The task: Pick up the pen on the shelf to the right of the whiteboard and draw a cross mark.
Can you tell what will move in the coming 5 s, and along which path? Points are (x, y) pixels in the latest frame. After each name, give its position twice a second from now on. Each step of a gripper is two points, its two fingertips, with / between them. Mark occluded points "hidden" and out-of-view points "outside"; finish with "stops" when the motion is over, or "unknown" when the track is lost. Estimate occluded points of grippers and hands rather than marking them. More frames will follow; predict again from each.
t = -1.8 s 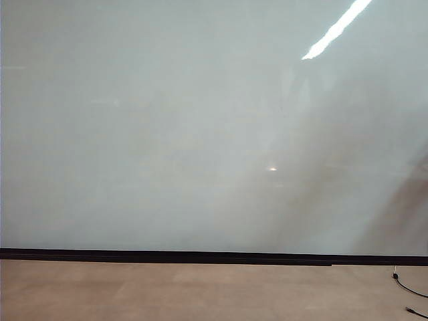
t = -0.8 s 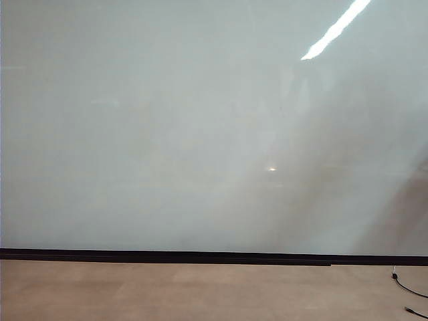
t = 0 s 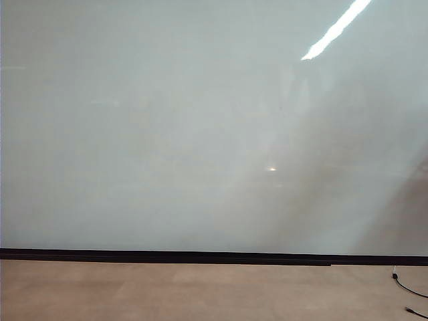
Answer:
white marker pen with black tip: hidden hidden hidden hidden hidden (346, 100) (298, 109) (273, 114) (274, 116) (281, 118) (286, 121)
robot's right gripper: outside outside outside outside outside (374, 91)/(378, 92) (305, 101)/(309, 103) (279, 109)/(282, 112) (280, 102)/(283, 104) (285, 104)/(288, 106) (296, 115)/(300, 117)

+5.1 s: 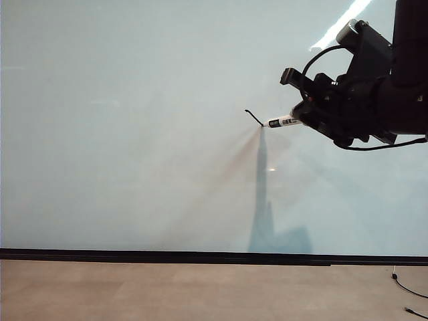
white marker pen with black tip: (287, 121) (303, 134) (310, 141) (276, 137) (262, 135) (270, 130) (273, 122) (279, 115) (288, 104) (296, 94) (299, 93)
robot's right gripper: (297, 115)/(300, 117) (311, 128)/(315, 130) (316, 134)/(320, 136) (275, 128)/(279, 129) (266, 129)/(270, 128) (276, 124)/(279, 123) (281, 110)/(285, 108) (288, 101)/(292, 100) (295, 91)/(299, 90) (303, 81)/(307, 80) (304, 81)/(309, 79)

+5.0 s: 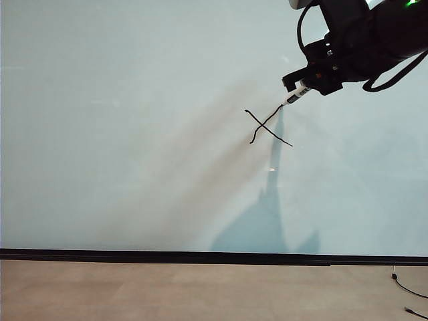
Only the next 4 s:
white marker pen with black tip: (298, 93) (323, 75) (391, 92) (423, 101) (427, 116) hidden hidden hidden hidden
robot's right gripper: (304, 81)/(309, 79) (333, 61)/(338, 59) (405, 76)/(410, 74) outside outside outside outside outside unknown

